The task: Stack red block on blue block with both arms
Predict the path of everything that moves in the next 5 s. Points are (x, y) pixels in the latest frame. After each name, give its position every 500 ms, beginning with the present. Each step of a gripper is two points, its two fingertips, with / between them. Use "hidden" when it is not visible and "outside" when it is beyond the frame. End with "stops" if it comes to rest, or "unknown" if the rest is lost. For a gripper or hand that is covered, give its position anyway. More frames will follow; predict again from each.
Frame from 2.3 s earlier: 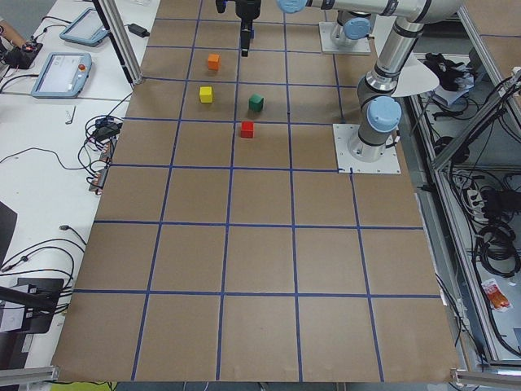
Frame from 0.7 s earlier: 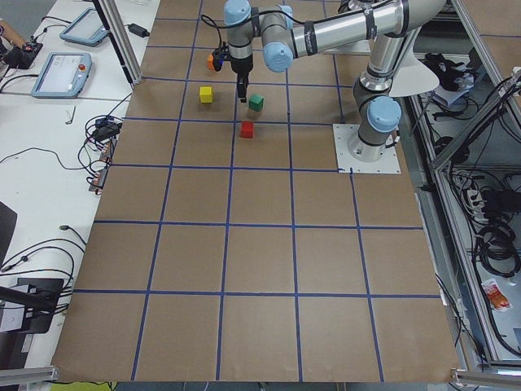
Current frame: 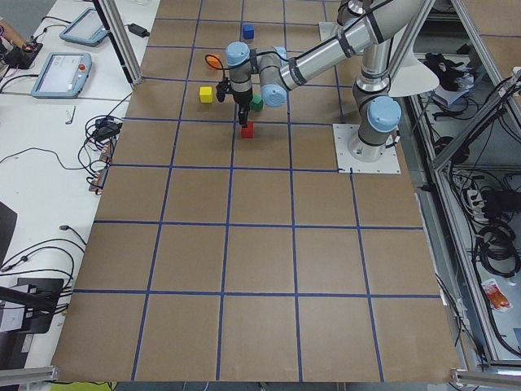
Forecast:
red block: (247, 129) (247, 129) (245, 126) (243, 116) (241, 81) stops
robot's left gripper: (245, 128)/(248, 112) (244, 135)/(247, 119) (245, 135)/(246, 124) (240, 122)/(240, 113) (239, 87)/(239, 79) (245, 78)/(244, 71) (243, 82)/(243, 72) (228, 79)/(229, 64) (222, 53)/(227, 38) (231, 49)/(236, 33) (234, 50)/(239, 34)
robot's right gripper: outside outside outside outside outside outside outside outside outside (237, 22)/(237, 11) (235, 52)/(235, 41)

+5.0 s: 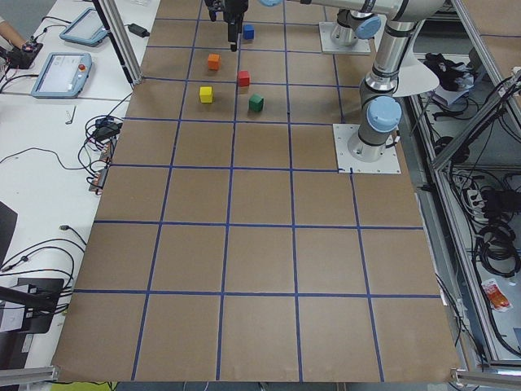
red block: (243, 78) (243, 78) (243, 78) (243, 78) (243, 77) (236, 56) (236, 40) (240, 26) (244, 14) (246, 21) (248, 22)
robot's right gripper: (235, 50)/(234, 38) (237, 67)/(236, 55) (241, 78)/(239, 66) (247, 83)/(245, 70) (245, 83)/(244, 74) (239, 68)/(238, 61) (235, 27)/(236, 20) (242, 13)/(242, 7) (246, 16)/(244, 11) (250, 23)/(248, 18) (252, 25)/(250, 20)

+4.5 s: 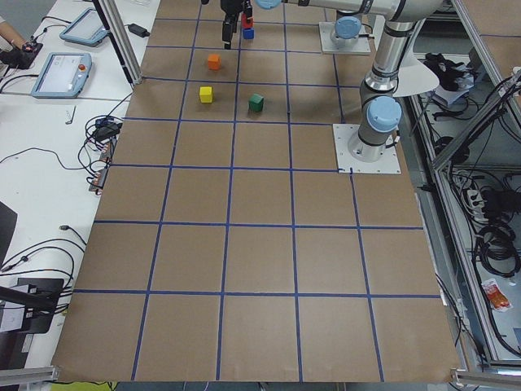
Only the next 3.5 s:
robot's right gripper: (250, 23)/(248, 18) (252, 25)/(250, 20) (252, 25)/(249, 17) (249, 14)/(245, 5) outside outside outside outside

